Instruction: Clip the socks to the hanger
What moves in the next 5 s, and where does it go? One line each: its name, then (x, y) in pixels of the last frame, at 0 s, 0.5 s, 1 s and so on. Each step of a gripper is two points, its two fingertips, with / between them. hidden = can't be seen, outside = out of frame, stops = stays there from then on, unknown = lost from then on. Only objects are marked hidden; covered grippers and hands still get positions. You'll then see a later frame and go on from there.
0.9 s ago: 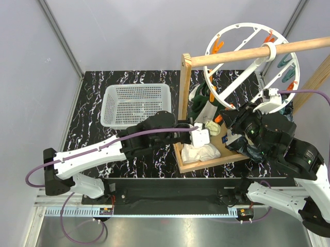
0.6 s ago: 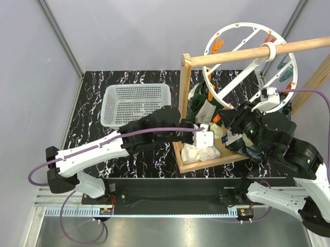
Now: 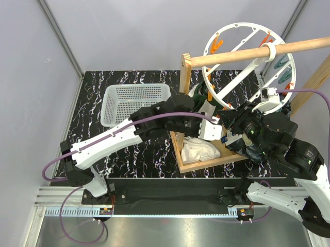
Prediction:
pale yellow sock: (221, 131) (217, 129) (216, 131) (215, 128) (215, 126) (216, 126) (217, 129) (217, 128) (216, 127) (213, 128) (212, 128)
robot's left gripper: (209, 128)/(209, 128) (210, 125)/(210, 125) (210, 127)/(210, 127) (210, 125)/(210, 125) (207, 121)/(207, 121) (209, 124)/(209, 124) (210, 126)/(210, 126) (210, 122)/(210, 122) (209, 121)/(209, 121) (204, 125)/(204, 125) (204, 125)/(204, 125)

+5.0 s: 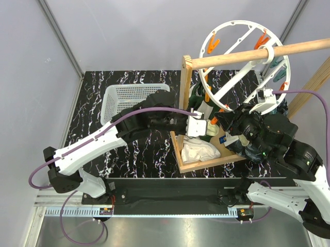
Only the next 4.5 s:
pale yellow sock: (212, 128) (213, 128) (214, 127) (215, 126) (220, 124) stops
robot's left gripper: (204, 125)/(204, 125) (206, 124)/(206, 124) (207, 121)/(207, 121) (207, 122)/(207, 122) (206, 118)/(206, 133) (190, 125)/(192, 143) (143, 127)/(155, 139) (120, 137)/(134, 139) (125, 145)/(138, 146) (133, 150)/(145, 152)
robot's right gripper: (216, 113)/(220, 113) (216, 113)/(220, 113) (215, 113)/(218, 113) (209, 119)/(217, 119) (208, 124)/(225, 123) (208, 148)/(219, 139) (176, 161)/(184, 149) (141, 175)/(154, 159) (184, 168)/(193, 156) (199, 156)/(211, 157)

